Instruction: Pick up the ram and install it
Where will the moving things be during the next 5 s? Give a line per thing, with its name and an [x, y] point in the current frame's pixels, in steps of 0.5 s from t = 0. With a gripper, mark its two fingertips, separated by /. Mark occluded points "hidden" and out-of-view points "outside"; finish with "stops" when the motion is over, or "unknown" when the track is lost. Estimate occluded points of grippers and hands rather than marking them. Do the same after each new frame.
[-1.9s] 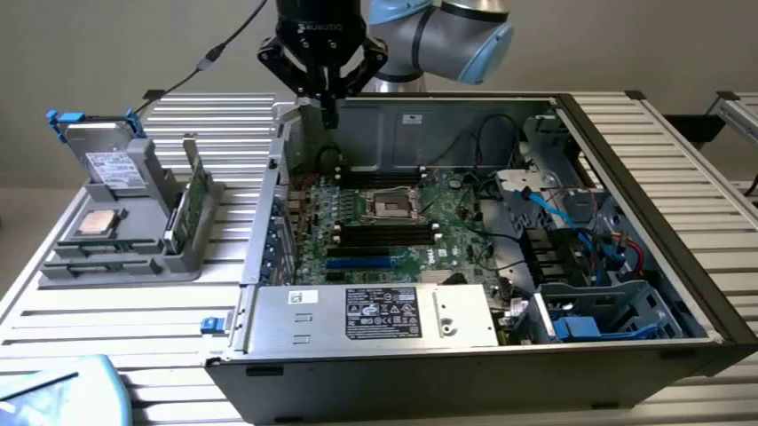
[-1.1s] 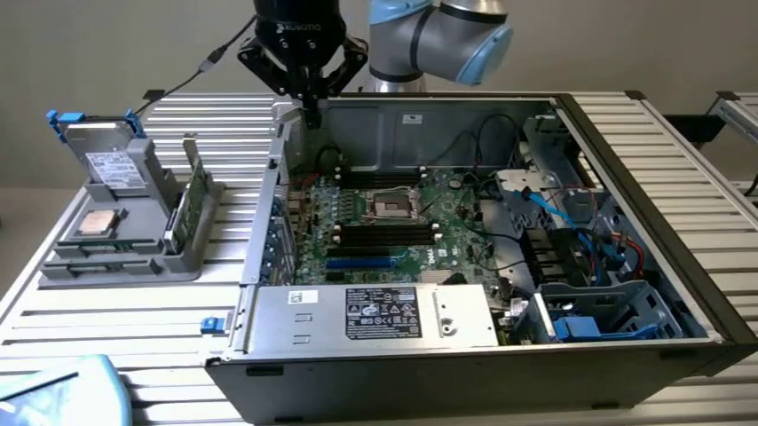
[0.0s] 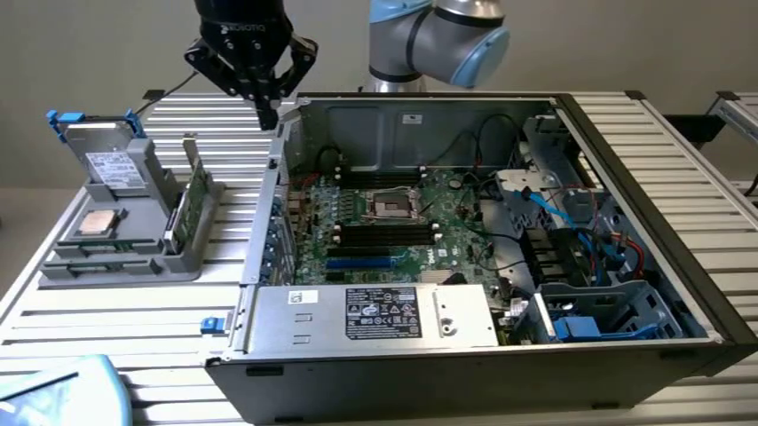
gripper: [271, 123]/[271, 123] [251, 123]/[251, 123] [231, 124]/[231, 124] [211, 125]/[210, 125] [190, 127]/[190, 127] [177, 130]/[177, 130] [168, 133]/[167, 133] [155, 136]/[154, 136] [137, 140]/[137, 140] [119, 146]/[119, 146] [105, 152]/[105, 152]

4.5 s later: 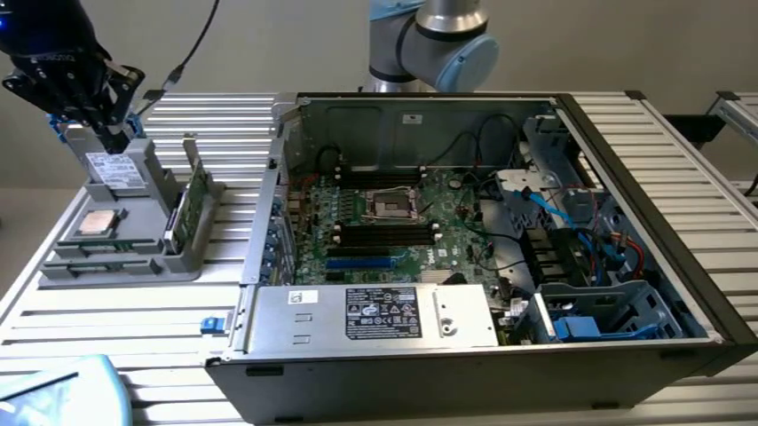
gripper: [119, 146]/[119, 146] [105, 152]/[105, 152] [91, 159]/[91, 159] [78, 166]/[77, 166] [65, 172]/[65, 172] stops

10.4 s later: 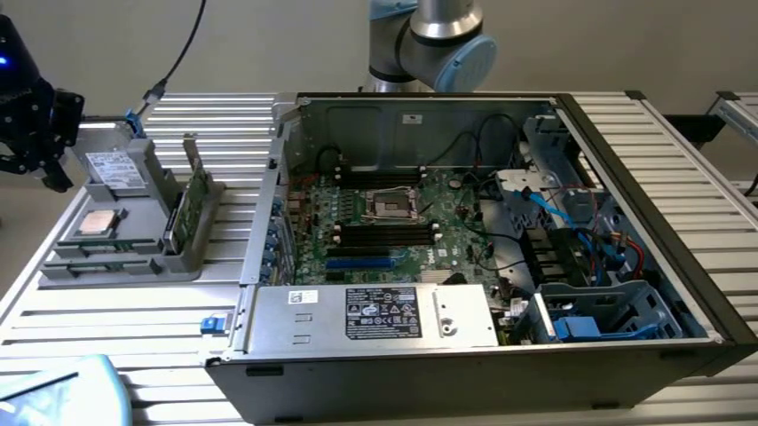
gripper: [59, 184]/[59, 185] [59, 186]/[59, 186] [60, 187]/[59, 187] [60, 187]/[60, 187] [60, 188]/[60, 188] [62, 185]/[57, 190] [66, 182]/[54, 194] [70, 188]/[59, 200] [73, 193]/[63, 206] [76, 199]/[66, 211] [78, 205]/[69, 217]

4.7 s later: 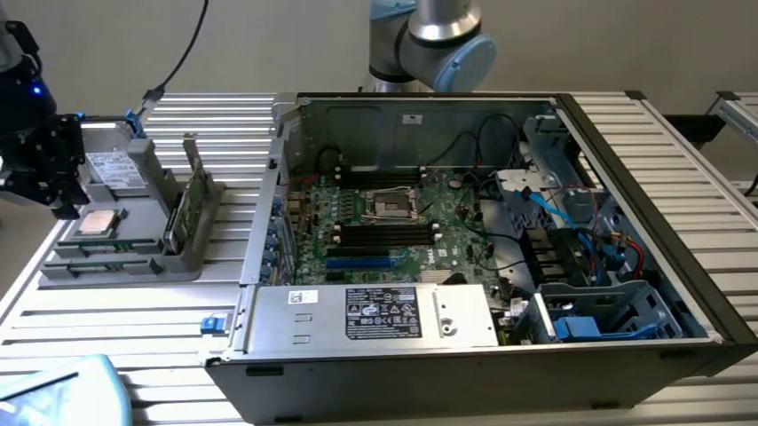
gripper: [76, 201]/[67, 214] [79, 207]/[70, 219] [82, 213]/[74, 225] [84, 219]/[76, 231] [86, 224]/[79, 237] [89, 229]/[82, 242] [92, 234]/[85, 247] [93, 240]/[87, 252] [95, 245]/[90, 257] [98, 250]/[93, 262] [101, 254]/[96, 267]

